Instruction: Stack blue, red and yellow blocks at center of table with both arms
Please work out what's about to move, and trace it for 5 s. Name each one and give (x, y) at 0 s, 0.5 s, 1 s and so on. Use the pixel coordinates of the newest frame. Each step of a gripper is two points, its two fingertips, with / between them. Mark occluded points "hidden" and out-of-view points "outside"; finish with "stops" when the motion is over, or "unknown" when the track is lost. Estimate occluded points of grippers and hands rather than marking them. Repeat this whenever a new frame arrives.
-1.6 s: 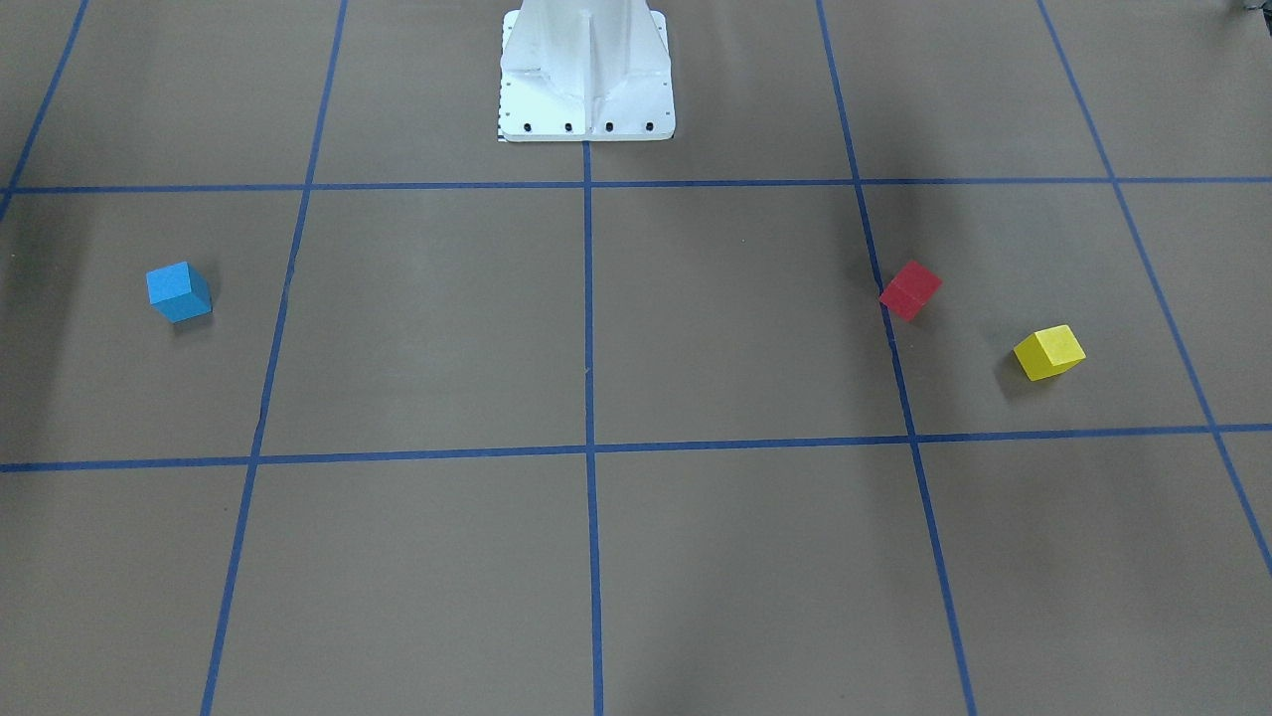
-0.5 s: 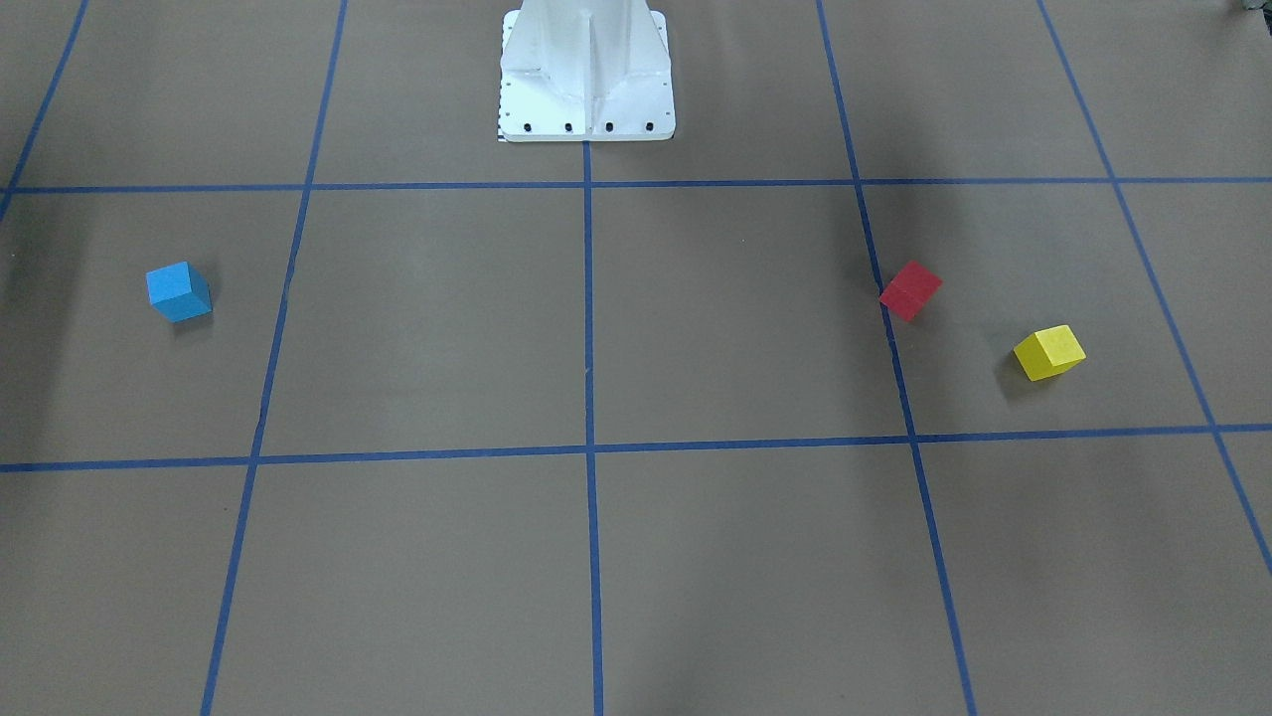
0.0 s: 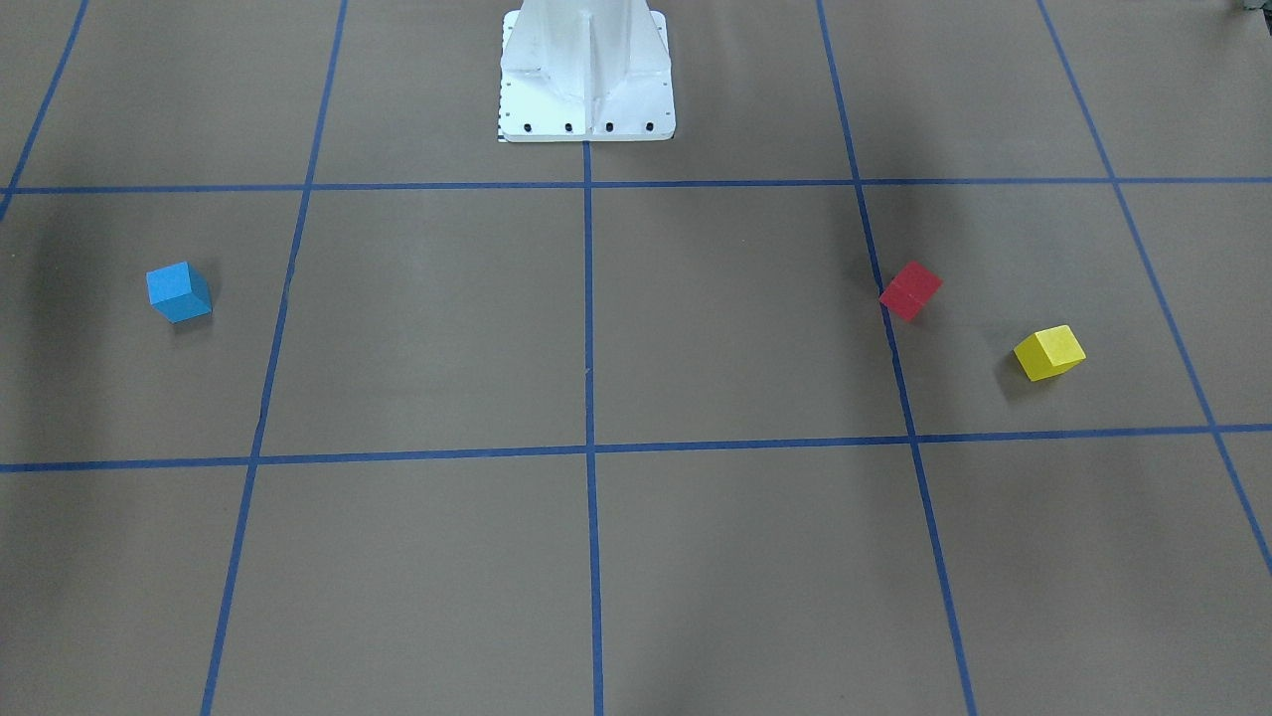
blue block: (179, 292) (179, 292) (179, 292) (179, 292) (179, 292) (181, 295) (184, 298) (302, 344) (416, 352) (531, 359) (583, 358)
robot's right gripper: outside (85, 330)/(3, 360) (176, 306)/(103, 332) (214, 288)/(146, 309) (211, 276)/(144, 295) (206, 283)/(154, 297) (214, 290)/(174, 302) (336, 341)/(291, 350) (515, 369)/(471, 376) (598, 357)/(556, 362) (612, 344)/(572, 349)

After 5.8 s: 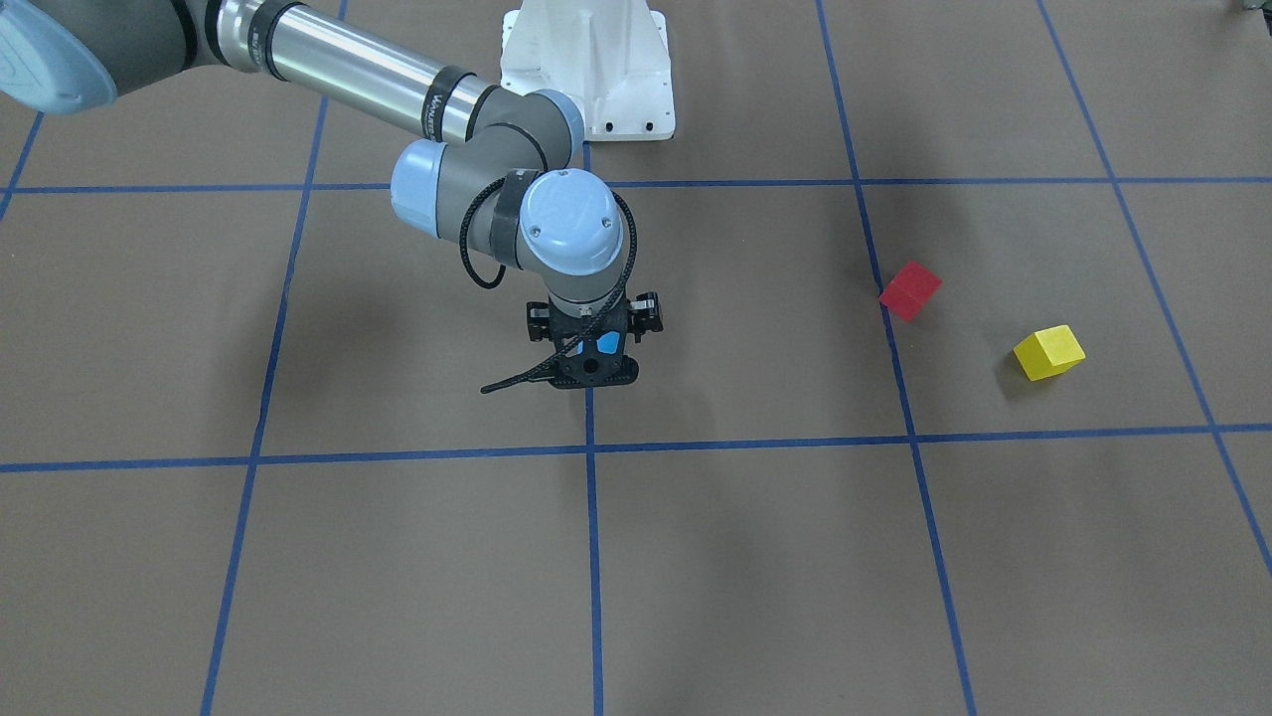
red block: (910, 290) (910, 290) (910, 290) (910, 290) (910, 290) (910, 290) (909, 290) (906, 287) (903, 285) (838, 281) (757, 285)
robot's left gripper: outside (1247, 268)/(1168, 265) (1063, 256)/(1000, 271) (983, 262)/(931, 289) (950, 264)/(902, 295) (939, 280)/(892, 312) (942, 286)/(895, 319) (936, 284)/(892, 315) (918, 279)/(891, 298) (877, 269)/(843, 284) (777, 284)/(735, 291)
robot's right gripper: (637, 337)/(566, 342) (520, 375)/(441, 379) (331, 422)/(244, 434) (228, 432)/(138, 451) (215, 433)/(125, 453) stops

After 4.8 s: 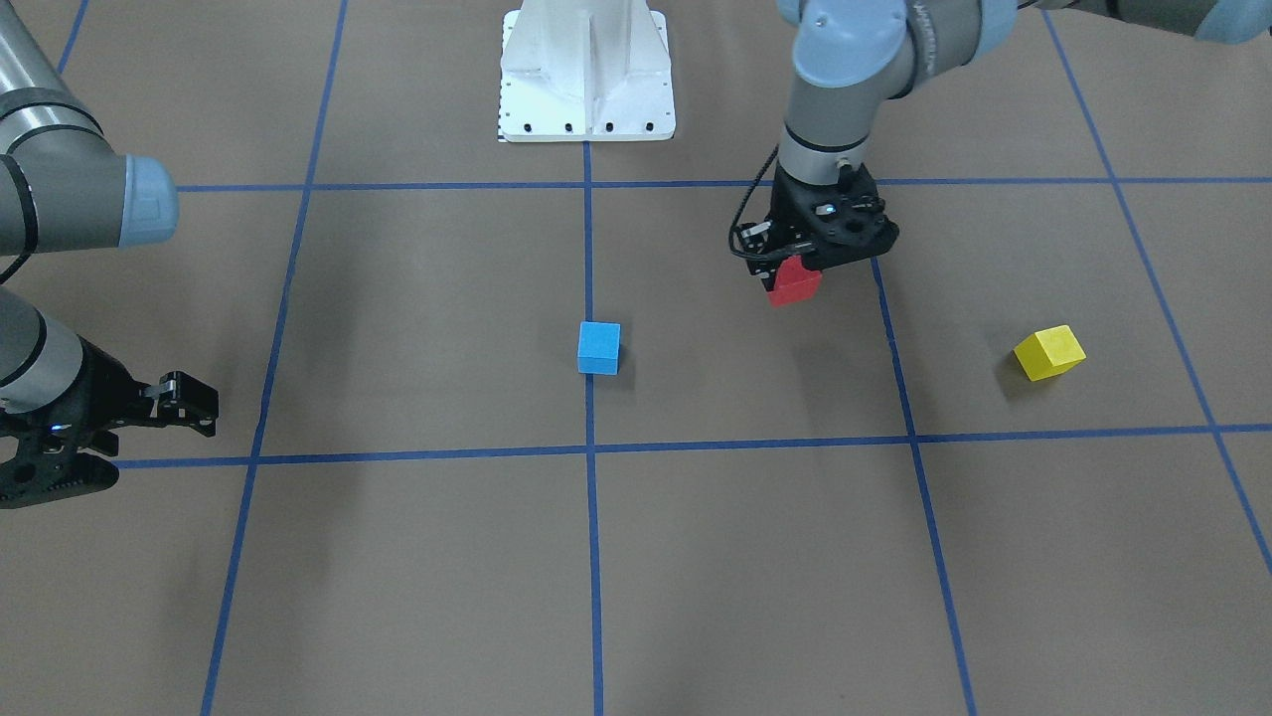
red block: (793, 278) (721, 294) (667, 308) (612, 321) (599, 324) stops
robot's left gripper: (813, 276)/(773, 286) (703, 308)/(660, 310) (639, 340)/(597, 340) (623, 332)/(581, 331) (622, 332)/(581, 330) (622, 328)/(569, 325) (631, 317)/(558, 313) (717, 310)/(636, 307) (933, 334)/(852, 340) (1077, 332)/(1001, 341) (1117, 342)/(1048, 352)

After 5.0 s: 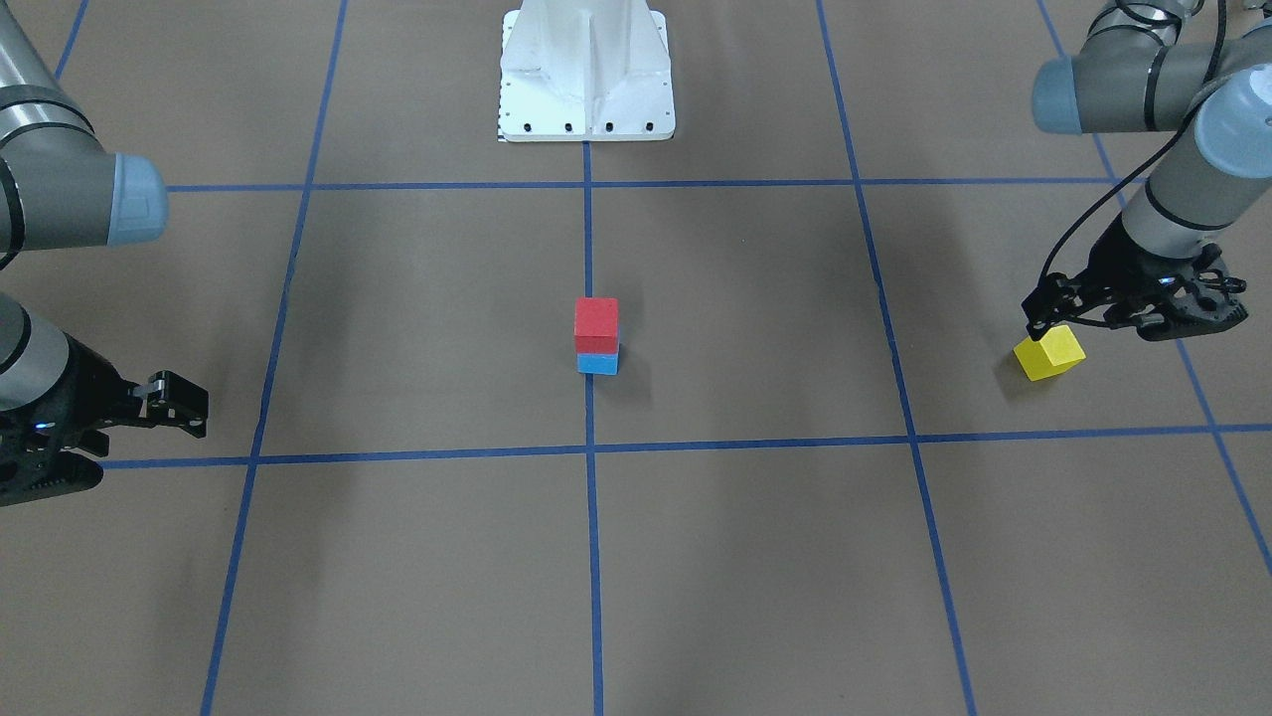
yellow block: (1049, 352) (1049, 352) (1049, 352) (1050, 352) (1051, 352) (1051, 352) (1051, 352) (1050, 352) (1038, 341) (965, 326) (806, 310)
robot's left gripper: (1116, 340)/(1047, 350) (1119, 353)/(1053, 363) (1118, 350)/(1054, 363) (1109, 349)/(1045, 362) (1096, 354)/(1033, 364) (1090, 356)/(1029, 365) (1082, 349)/(1021, 357) (1073, 344)/(1015, 352) (1056, 339)/(1020, 343) (997, 326)/(955, 331) (816, 293)/(768, 294)

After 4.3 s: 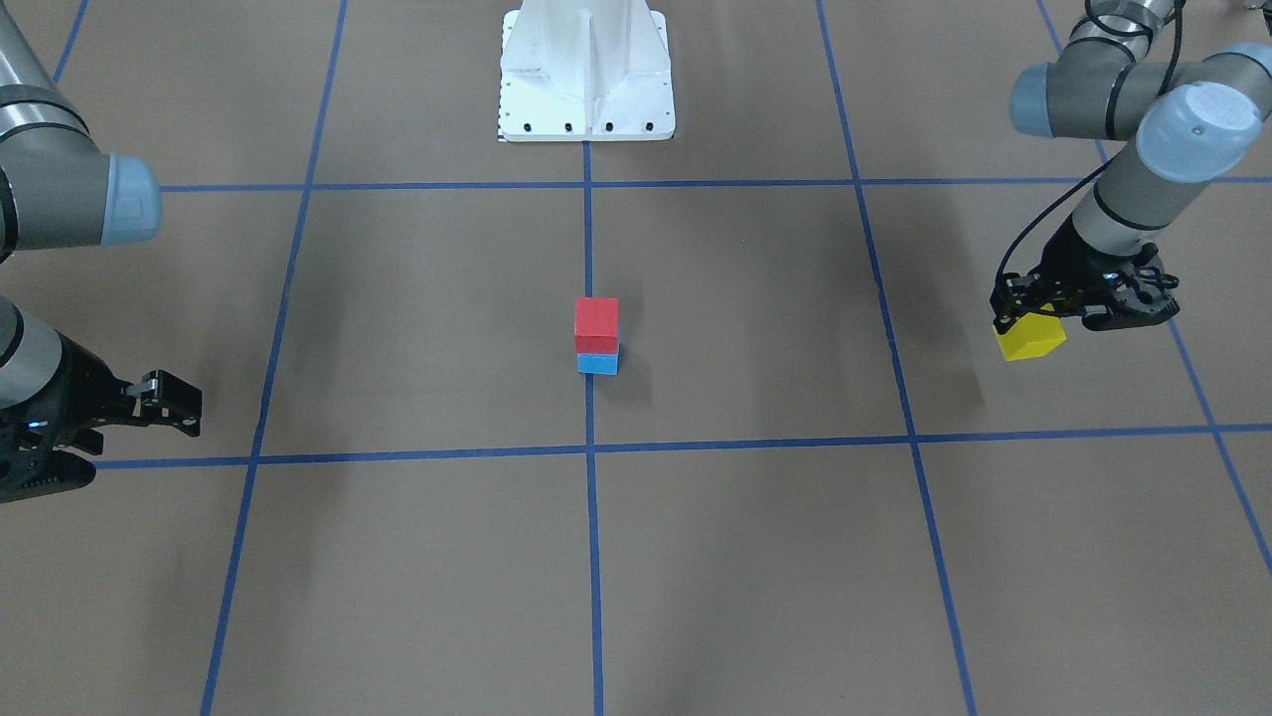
yellow block: (1030, 332) (871, 316) (713, 301) (646, 302) (596, 306) stops
robot's left gripper: (1040, 328)/(1001, 331) (891, 308)/(844, 311) (721, 289)/(674, 289) (631, 290)/(584, 290) (617, 298)/(571, 297) stops

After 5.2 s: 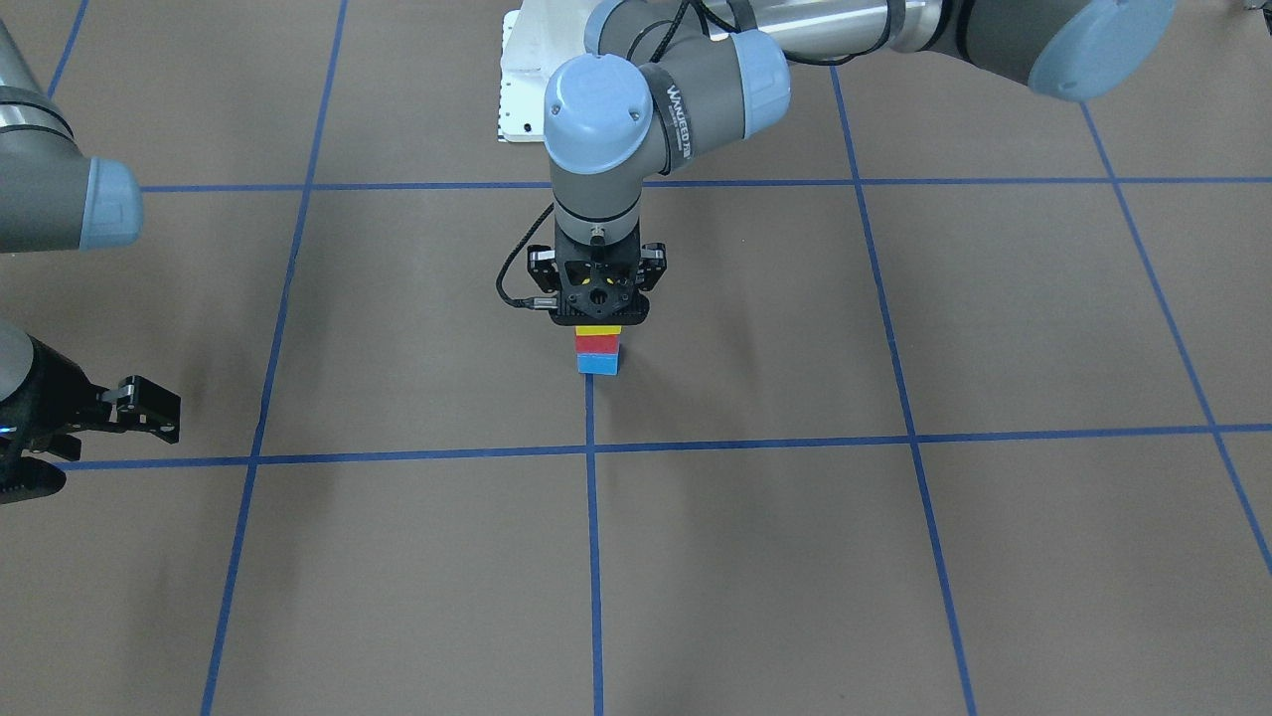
robot's left gripper: (619, 301)/(574, 301) (632, 298)/(557, 298) (654, 264)/(576, 262) (869, 253)/(783, 246) (1156, 306)/(1064, 298) outside outside outside outside stops
robot's right gripper: (174, 433)/(84, 449) (172, 434)/(82, 449) (159, 437)/(68, 453) (139, 447)/(44, 463) outside outside outside outside outside outside outside

